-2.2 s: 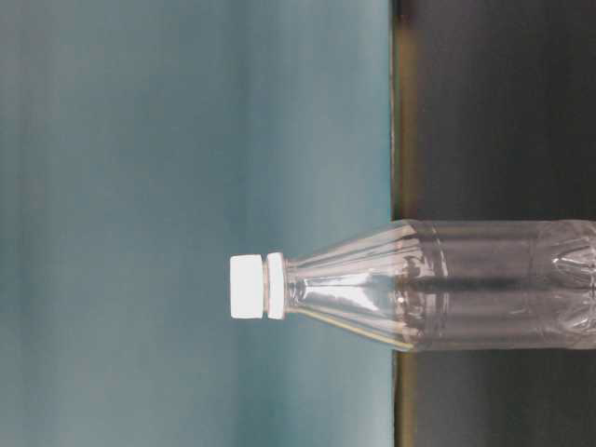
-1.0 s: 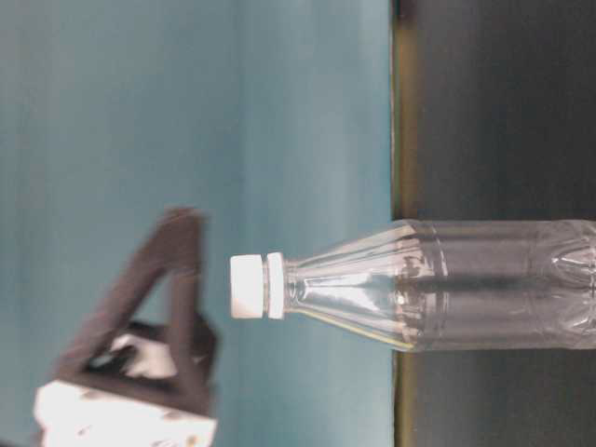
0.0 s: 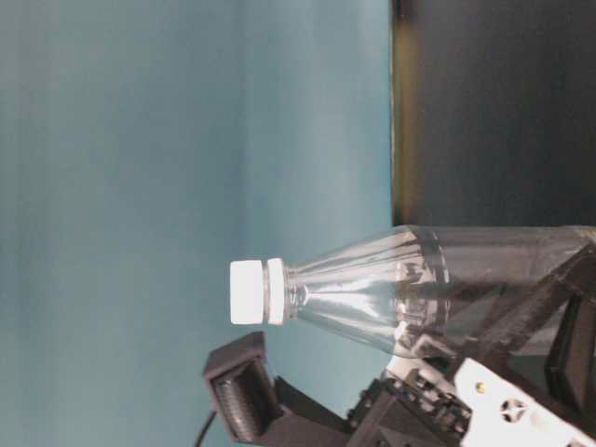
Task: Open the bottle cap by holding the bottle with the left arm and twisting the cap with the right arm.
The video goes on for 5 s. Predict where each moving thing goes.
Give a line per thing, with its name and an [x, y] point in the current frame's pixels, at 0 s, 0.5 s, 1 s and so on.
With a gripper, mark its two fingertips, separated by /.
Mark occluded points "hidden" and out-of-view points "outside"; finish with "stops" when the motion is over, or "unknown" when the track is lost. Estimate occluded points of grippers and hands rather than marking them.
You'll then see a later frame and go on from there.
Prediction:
left gripper: outside outside outside [133, 234]/[180, 186] [194, 308]/[232, 255] [227, 312]/[248, 275] [229, 299]/[243, 291] [210, 309]/[240, 288] [197, 316]/[238, 280] [206, 302]/[234, 269] [260, 300]/[263, 270]
right gripper: [594, 240]/[529, 262] [594, 242]/[534, 260] [594, 245]/[535, 262] [594, 249]/[535, 265] [594, 250]/[535, 265] [594, 250]/[536, 265] [594, 251]/[539, 268] [594, 246]/[533, 265] [594, 242]/[527, 263] [594, 238]/[536, 260] [594, 234]/[538, 258]

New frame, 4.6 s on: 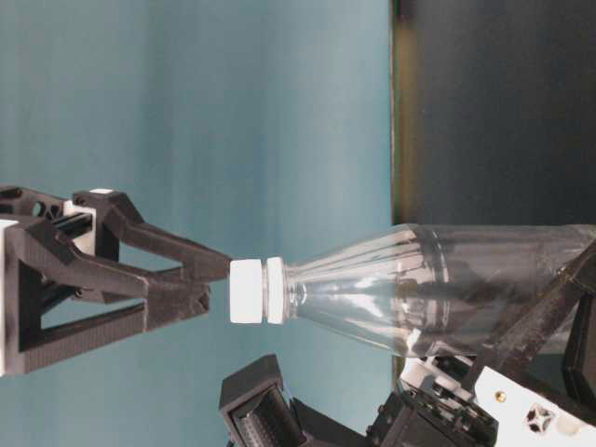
left gripper: [209, 299]/[233, 266] [274, 301]/[271, 271] [276, 288]/[270, 286] [278, 276]/[268, 301] [280, 268]/[267, 303] [248, 271]/[246, 275] [196, 278]/[213, 231] [186, 301]/[213, 220] [222, 328]/[246, 246] [244, 315]/[260, 260] [250, 289]/[260, 275]

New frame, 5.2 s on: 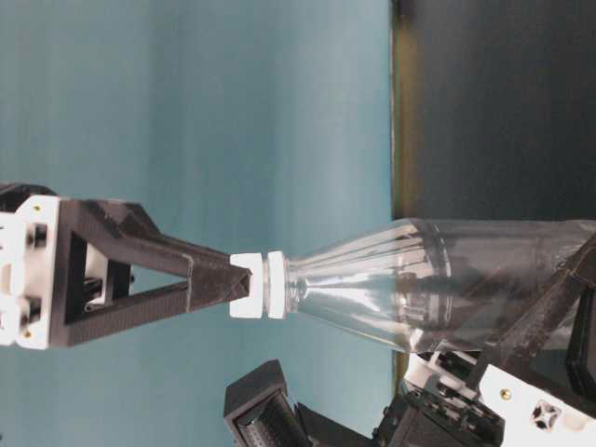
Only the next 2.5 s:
left gripper: [250, 282]/[259, 282] [254, 270]/[253, 304] [258, 255]/[253, 306] [262, 238]/[253, 302] [249, 214]/[241, 294] [219, 205]/[217, 284]
right gripper: [594, 229]/[539, 254] [594, 231]/[542, 256] [594, 229]/[544, 254] [594, 230]/[546, 255] [594, 235]/[550, 258] [594, 237]/[552, 261]

